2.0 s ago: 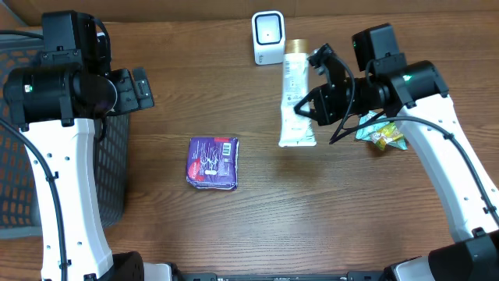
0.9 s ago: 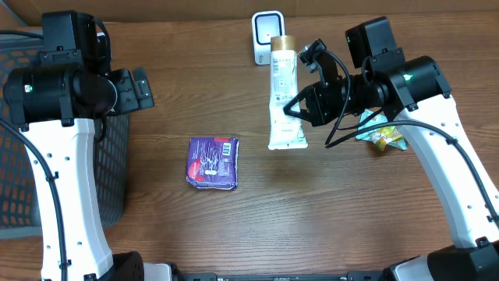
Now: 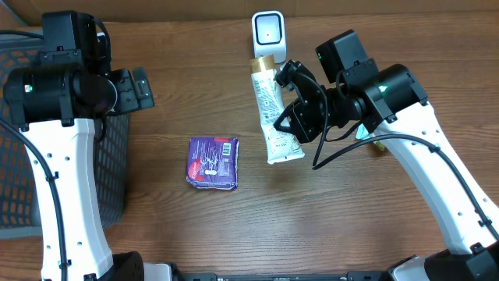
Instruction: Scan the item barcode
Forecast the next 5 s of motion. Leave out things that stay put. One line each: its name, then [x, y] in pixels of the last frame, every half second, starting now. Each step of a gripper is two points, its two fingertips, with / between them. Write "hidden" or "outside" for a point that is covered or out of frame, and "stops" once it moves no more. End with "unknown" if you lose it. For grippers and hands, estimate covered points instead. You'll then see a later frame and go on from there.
white tube with gold cap: [274, 111] [277, 111] [278, 109] [278, 108] hidden hidden [282, 10] [287, 19] [284, 30] [268, 50] [296, 75]
robot's right gripper: [279, 125]/[279, 125] [282, 124]/[282, 124] [283, 123]/[283, 123] [283, 123]/[283, 123] [323, 98]/[323, 98] [323, 17]/[323, 16] [292, 16]/[292, 16] [302, 27]/[302, 27] [296, 41]/[296, 41] [270, 78]/[270, 78] [336, 70]/[336, 70]

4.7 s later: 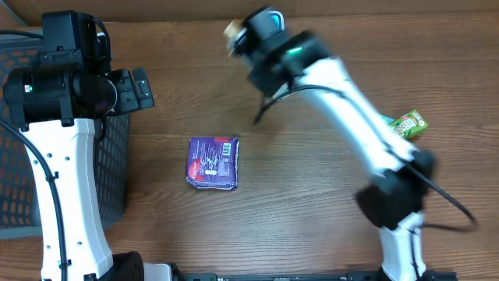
white tube with gold cap: [260, 59] [321, 86] [382, 113] [391, 116] stops
purple square pack: [212, 163] [212, 163] [212, 163] [212, 163] [212, 163] [213, 163] [216, 161] [219, 160] [255, 137] [269, 129] [267, 129]
green and yellow snack packet: [399, 130] [404, 135] [409, 140] stops
teal packet: [381, 130] [386, 136] [390, 142] stops
robot's right gripper: [275, 70]/[275, 70] [352, 85]/[352, 85] [383, 114]/[388, 121] [373, 97]/[392, 113] [317, 90]/[343, 100] [239, 146]/[265, 145] [221, 184]/[241, 186] [236, 181]/[236, 181] [289, 141]/[297, 141] [305, 113]/[322, 122] [276, 130]/[290, 142]

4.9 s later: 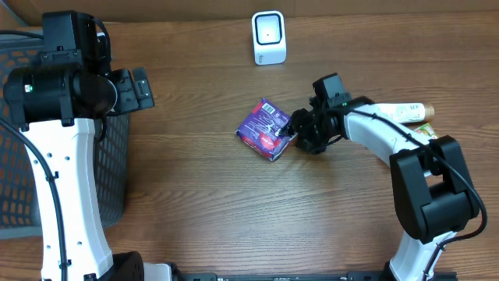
purple square pack: [267, 130] [263, 129] [260, 128] [260, 128] [260, 129] [262, 131] [289, 108] [296, 89] hidden hidden hidden
robot's right gripper: [280, 133]/[295, 144] [281, 130]/[297, 142] [283, 123]/[304, 137] [263, 129]/[286, 146] [267, 133]/[281, 143] [273, 134]/[278, 138] [302, 109]/[308, 110] [309, 89]/[314, 88] [314, 23]/[320, 21] outside outside

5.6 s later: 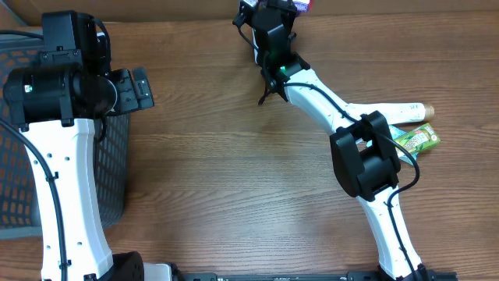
purple square pack: [285, 2] [283, 13] [280, 32] [262, 47] [318, 52] [393, 101] [399, 112] stops
robot's right gripper: outside [287, 7]/[287, 6] [282, 20]/[283, 19] [271, 33]/[272, 32] [342, 58]/[343, 58] [407, 111]/[408, 112] [407, 91]/[440, 118] [427, 124]/[473, 143] [438, 139]/[489, 158] [420, 137]/[474, 142] [386, 149]/[431, 149]

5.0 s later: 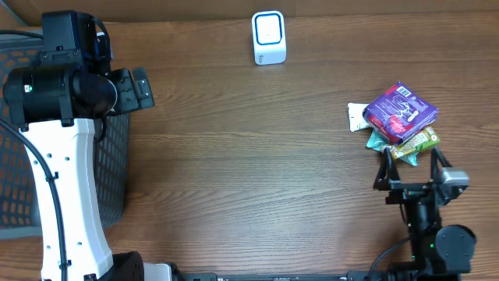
robot's left gripper: [97, 105]/[146, 92] [97, 105]/[146, 92] [97, 105]/[146, 92] [97, 105]/[146, 92] [93, 102]/[143, 90] [92, 113]/[148, 109] [125, 146]/[174, 147] [138, 158]/[183, 160] [143, 163]/[186, 166] stops
robot's right gripper: [386, 149]/[431, 149] [371, 158]/[413, 157] stops

